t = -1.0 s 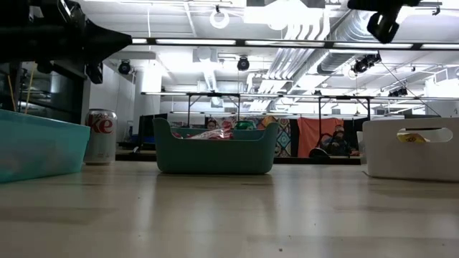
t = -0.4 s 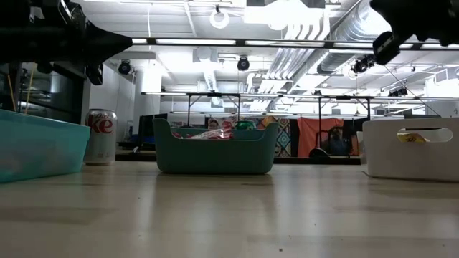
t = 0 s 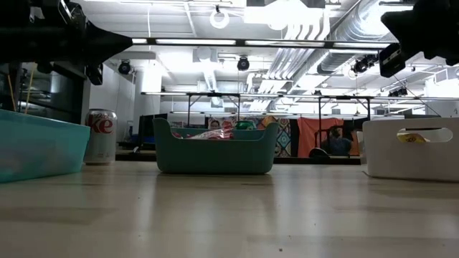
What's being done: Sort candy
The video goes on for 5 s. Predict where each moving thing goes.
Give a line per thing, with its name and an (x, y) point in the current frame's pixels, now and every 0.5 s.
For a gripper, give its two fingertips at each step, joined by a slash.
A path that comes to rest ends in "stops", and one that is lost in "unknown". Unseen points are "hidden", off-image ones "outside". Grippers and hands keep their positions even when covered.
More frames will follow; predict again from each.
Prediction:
robot's left gripper: (133, 43)/(133, 43) (133, 43)/(133, 43) (133, 43)/(133, 43) (124, 31)/(123, 31) (118, 22)/(118, 21) (118, 23)/(118, 23) stops
robot's right gripper: (381, 18)/(381, 18) (381, 43)/(381, 43) (381, 53)/(381, 53) stops

